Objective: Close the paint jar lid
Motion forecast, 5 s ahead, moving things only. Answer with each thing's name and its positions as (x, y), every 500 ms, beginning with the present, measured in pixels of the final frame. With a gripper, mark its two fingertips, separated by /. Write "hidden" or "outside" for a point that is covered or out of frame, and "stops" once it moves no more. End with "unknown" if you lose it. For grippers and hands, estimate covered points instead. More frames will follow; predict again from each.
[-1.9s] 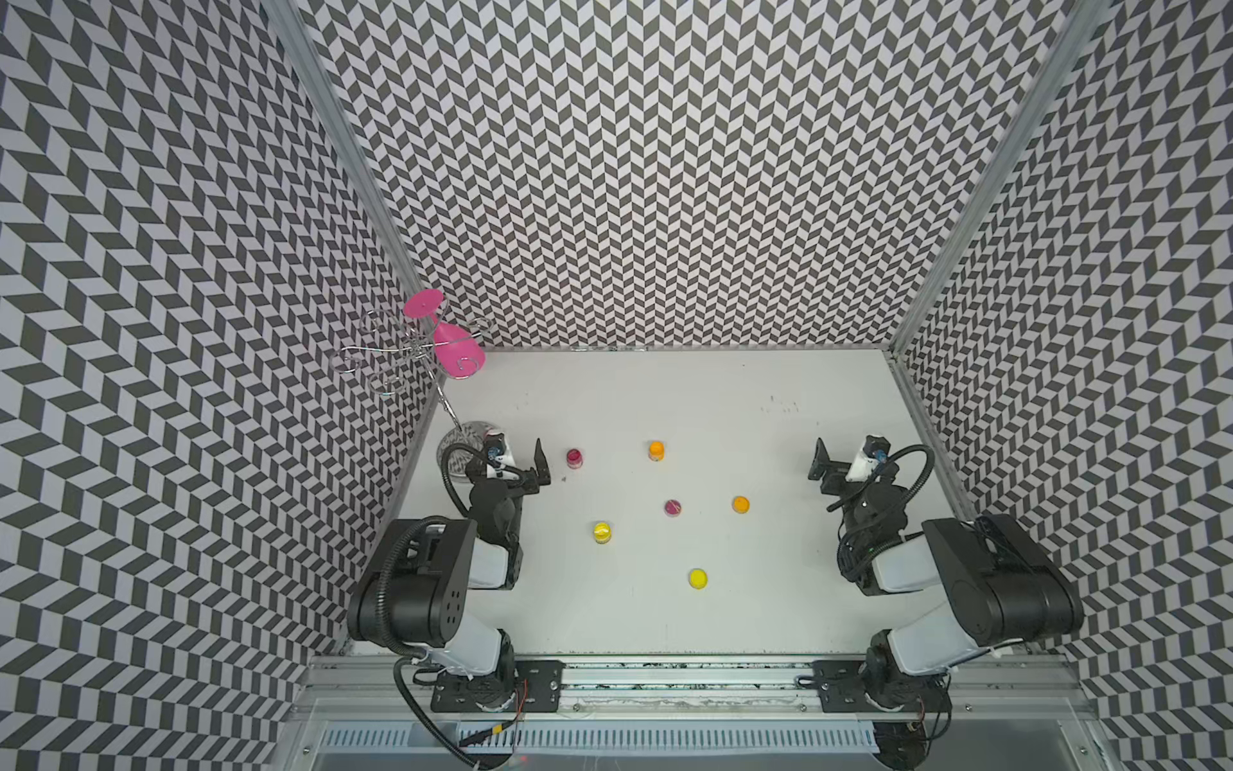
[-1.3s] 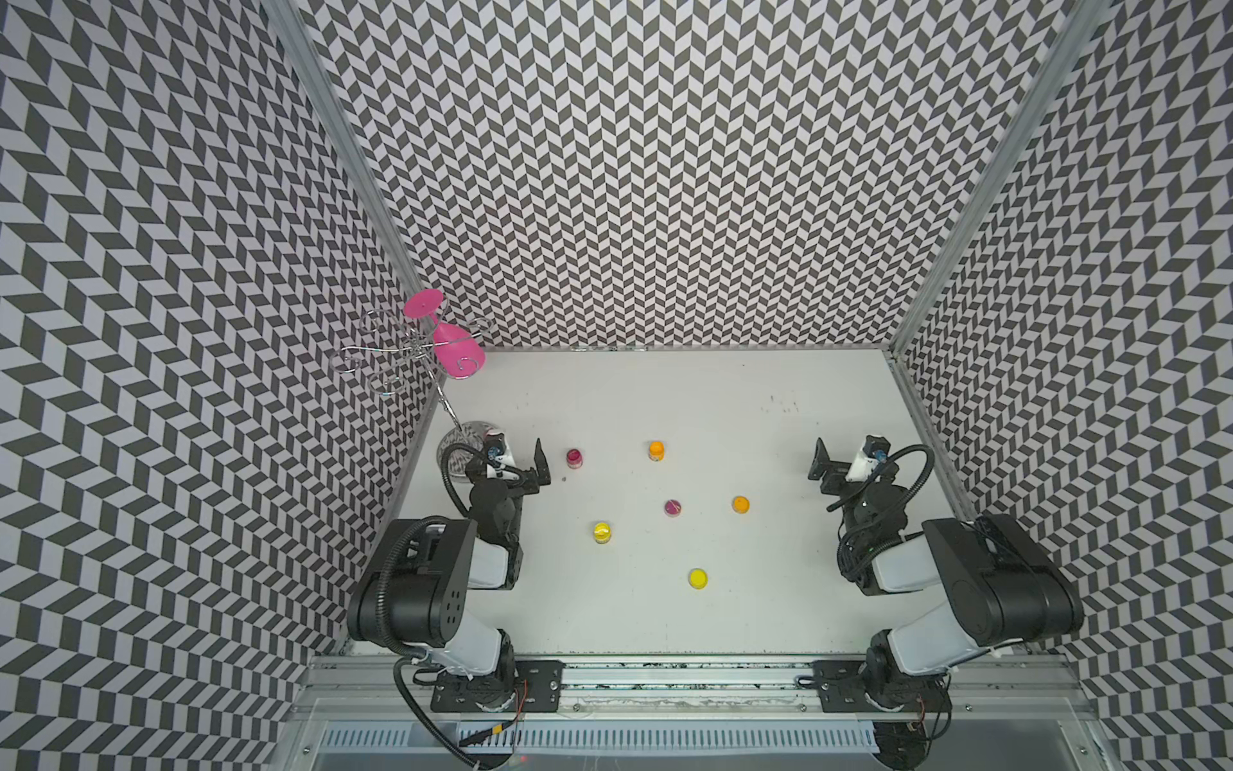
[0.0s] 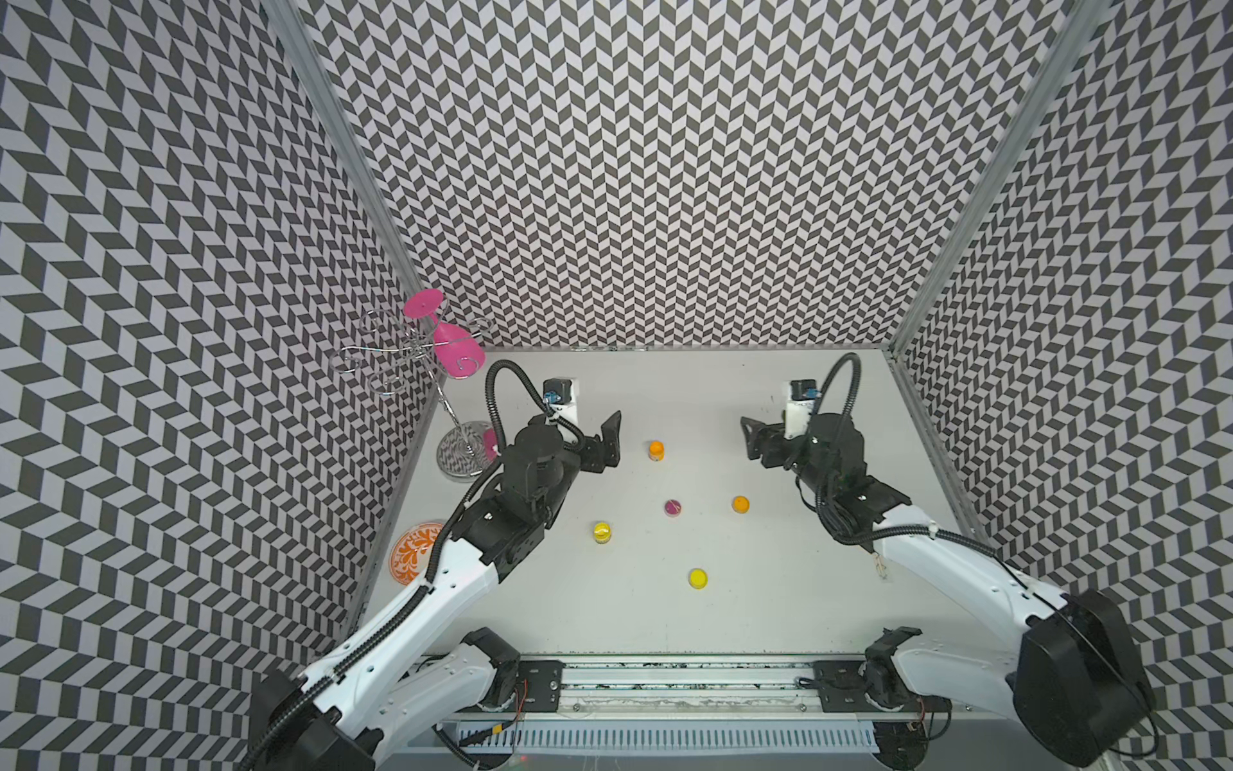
left gripper: (572, 407)/(620, 409) (566, 443)/(604, 446) (564, 453)/(593, 455) (564, 453)/(595, 455) (564, 453)/(595, 455) (563, 447)/(594, 450) (574, 441)/(603, 450) (623, 439)/(644, 471) (628, 446)/(645, 475) (626, 443)/(643, 469) (626, 439)/(642, 465)
right gripper: (742, 416)/(786, 411) (672, 439)/(702, 429) (644, 443)/(669, 436) (645, 451)/(667, 441) (647, 453)/(665, 443) (653, 454)/(667, 442) (659, 453)/(670, 440) (665, 446)/(675, 433) (657, 445)/(668, 431) (646, 451)/(657, 438) (640, 454)/(650, 440)

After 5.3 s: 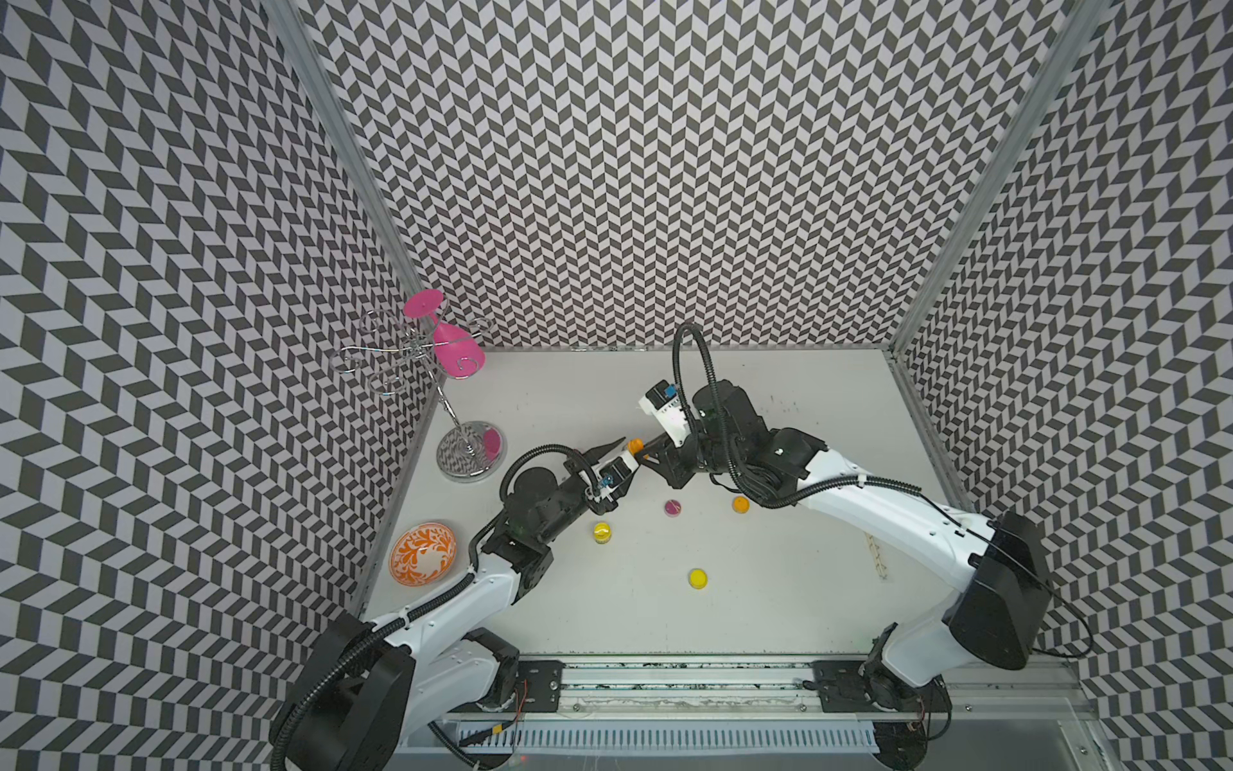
orange paint jar: (636, 447) (634, 445) (632, 445) (634, 445) (638, 449) (631, 463) (624, 476) stops
left gripper: (626, 438)/(642, 463) (626, 436)/(640, 461) (626, 438)/(638, 457) (630, 439)/(640, 453) (634, 441)/(644, 457) (630, 453)/(641, 471) (626, 465)/(638, 486) stops
right gripper: (636, 455)/(645, 441) (634, 453)/(644, 439) (632, 451)/(642, 439) (634, 453)/(644, 438) (653, 457)/(676, 438) (693, 481)/(712, 462) (732, 505)/(747, 486) (732, 509)/(746, 490) stops

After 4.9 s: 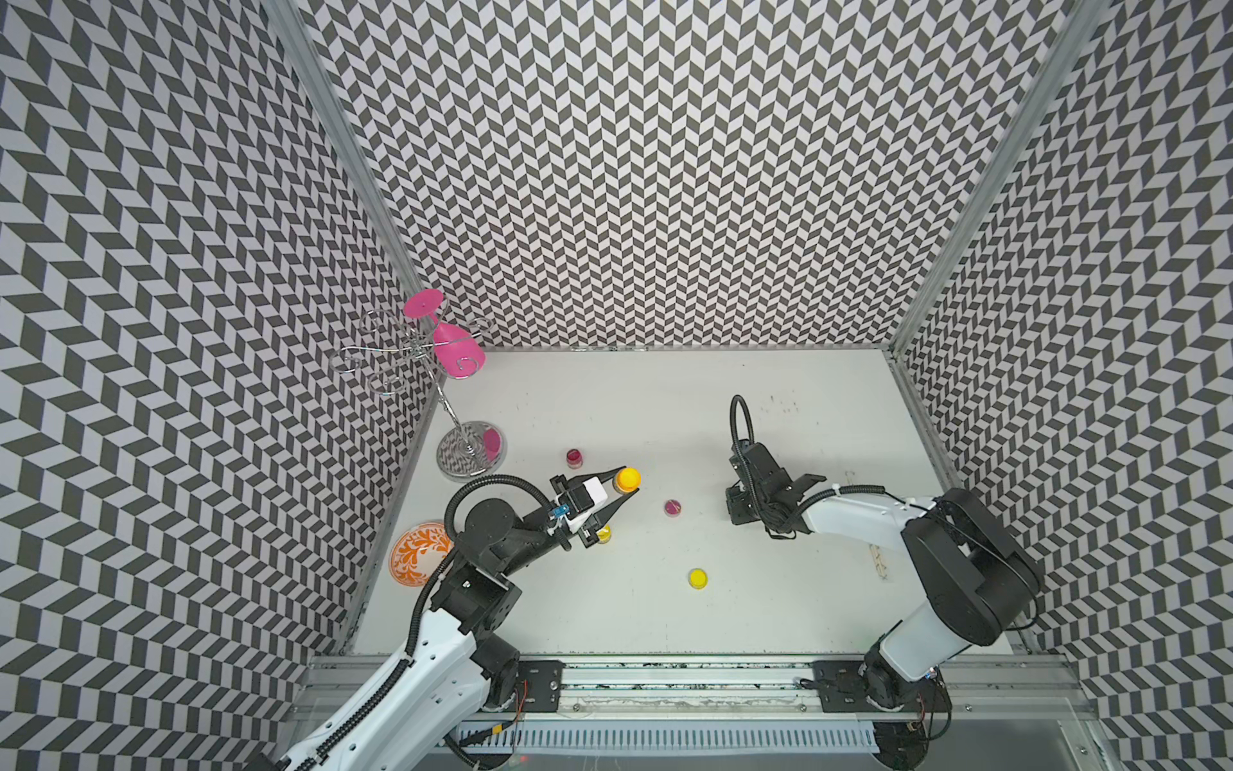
orange paint jar: (626, 480) (626, 480) (626, 480) (627, 480) (628, 480) (628, 480) (628, 480) (630, 480) (638, 475) (660, 446) (671, 446)
left gripper: (628, 466)/(640, 488) (628, 466)/(640, 488) (628, 466)/(640, 488) (628, 466)/(640, 488) (629, 466)/(640, 490) (630, 466)/(642, 490) (630, 466)/(642, 490) (630, 466)/(642, 490) (638, 465)/(648, 487) (658, 438)/(668, 456) (667, 438)/(677, 455)
right gripper: (730, 513)/(742, 495) (730, 513)/(742, 495) (730, 513)/(742, 495) (730, 513)/(742, 495) (730, 513)/(742, 495) (730, 513)/(742, 496) (730, 513)/(742, 497) (730, 513)/(742, 497) (735, 496)/(745, 480) (724, 464)/(739, 455) (713, 452)/(730, 443)

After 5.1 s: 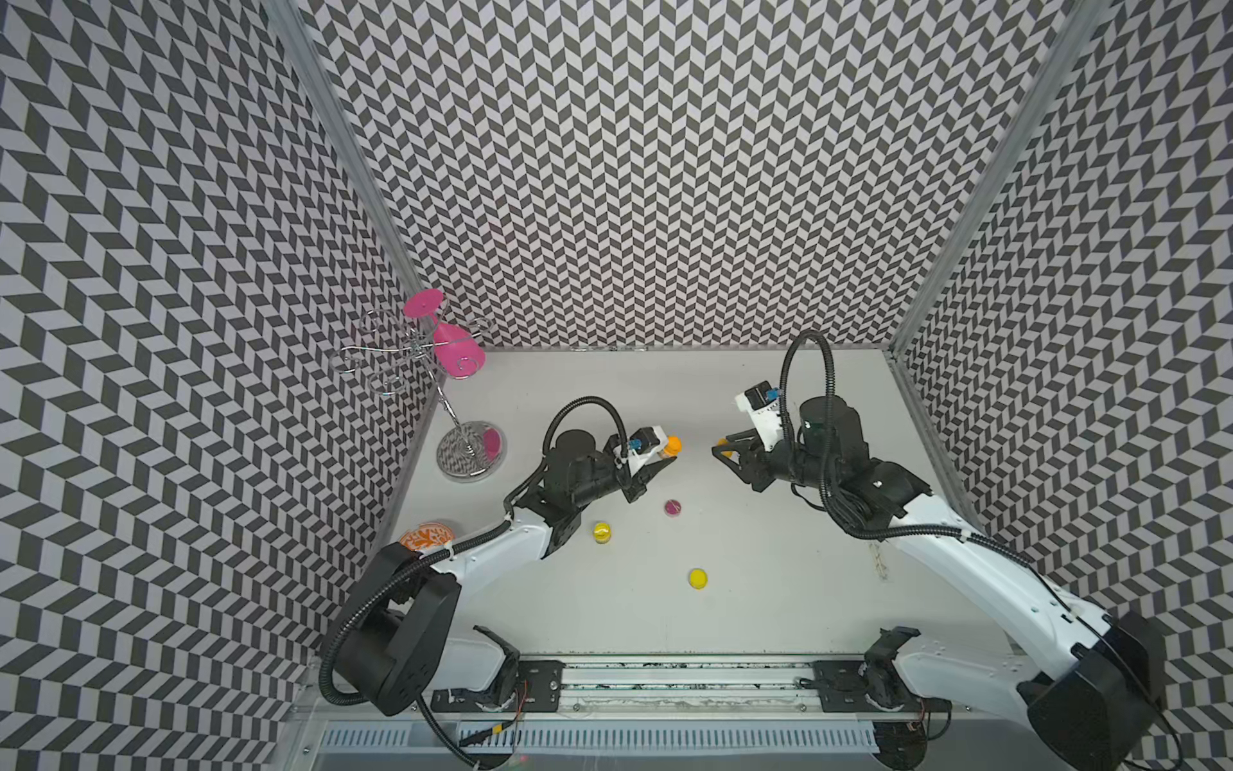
orange jar lid: (726, 455) (703, 456) (692, 455) (689, 453) (686, 451) (683, 448) (681, 448) (675, 449) (668, 448) (663, 442) (661, 434)
right gripper: (711, 451)/(728, 441) (693, 454)/(709, 441) (684, 455)/(699, 441) (681, 455)/(696, 441) (678, 455)/(694, 441) (675, 452)/(691, 439) (672, 451)/(687, 438) (667, 452)/(681, 439) (659, 451)/(673, 438) (655, 445)/(667, 432) (655, 439)/(661, 422)

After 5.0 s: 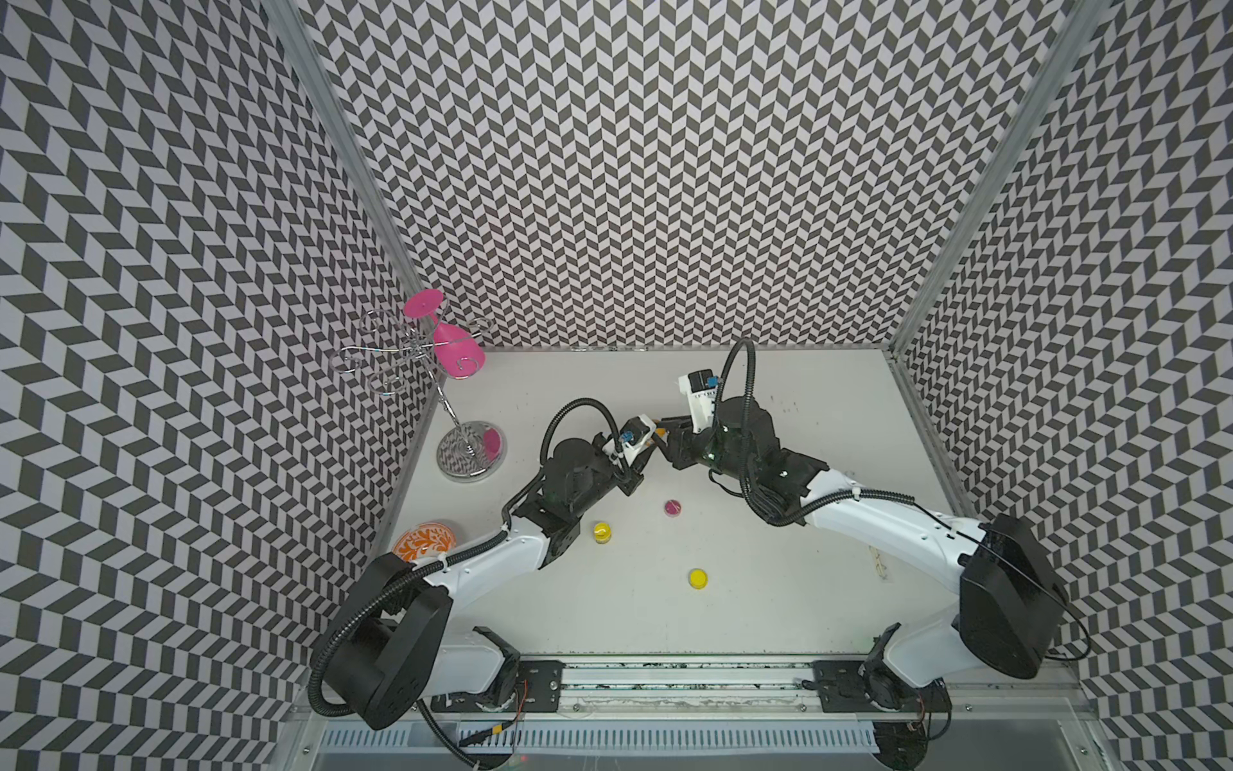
orange paint jar: (657, 436) (654, 431) (650, 429) (650, 427) (645, 407) (667, 426) (684, 448) stops
orange jar lid: (661, 434) (658, 430) (653, 427) (652, 424) (647, 403) (669, 424) (687, 446) stops
left gripper: (651, 428)/(661, 441) (647, 424)/(658, 437) (643, 421)/(655, 436) (643, 419)/(655, 436) (636, 401)/(655, 415) (660, 418)/(676, 437) (680, 438)/(692, 462) stops
right gripper: (655, 439)/(661, 422) (651, 433)/(659, 418) (646, 428)/(658, 416) (646, 435)/(663, 423) (659, 479)/(688, 461) (683, 463)/(711, 436) (693, 446)/(714, 413) (684, 453)/(699, 421) (680, 455)/(693, 426) stops

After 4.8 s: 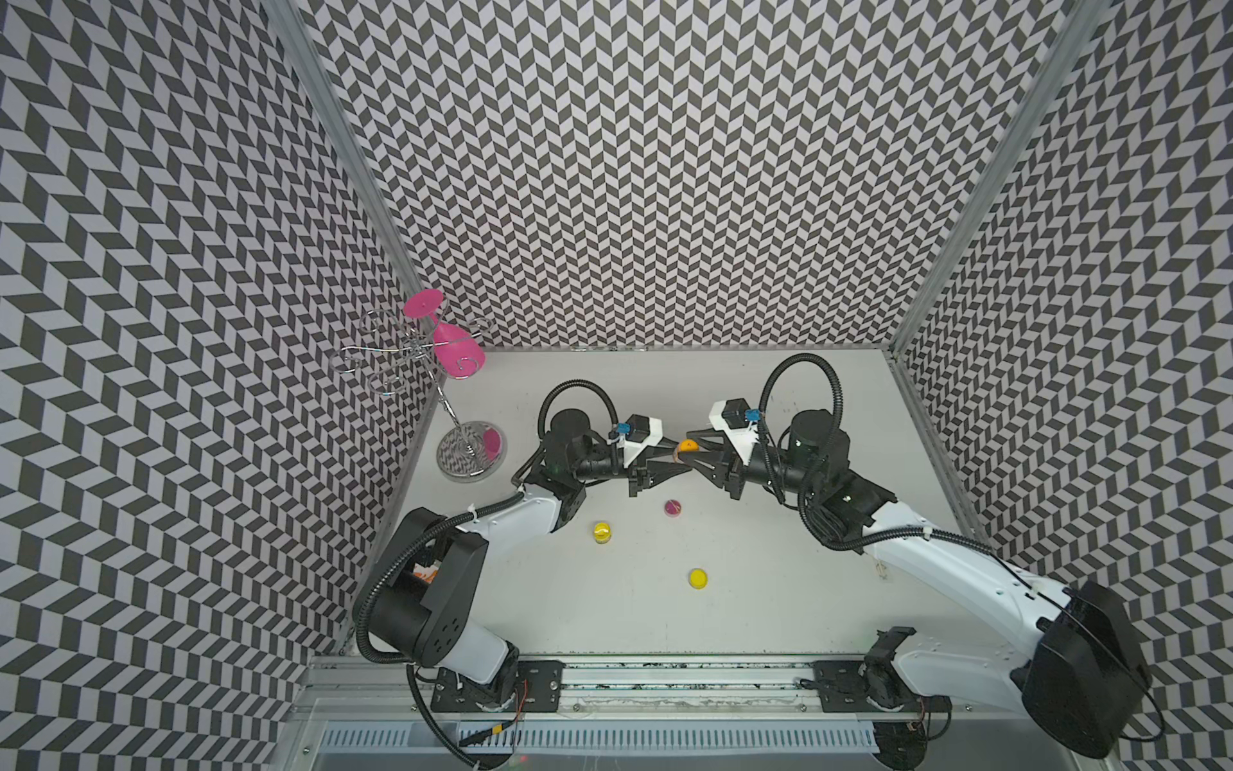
orange paint jar: (684, 449) (678, 436) (658, 422) (646, 410) (641, 400) (651, 408) (684, 445) stops
orange jar lid: (688, 447) (682, 434) (660, 419) (648, 406) (643, 396) (653, 405) (688, 443) stops
left gripper: (680, 441)/(694, 463) (674, 428)/(688, 449) (651, 417)/(664, 434) (638, 406)/(653, 421) (633, 396)/(651, 408) (644, 403)/(662, 417) (680, 438)/(694, 459) stops
right gripper: (676, 455)/(688, 434) (670, 438)/(684, 418) (650, 422)/(666, 409) (654, 426)/(675, 414) (674, 443)/(702, 429) (688, 454)/(716, 433) (694, 455)/(711, 420) (684, 463)/(696, 432) (678, 457)/(690, 434) stops

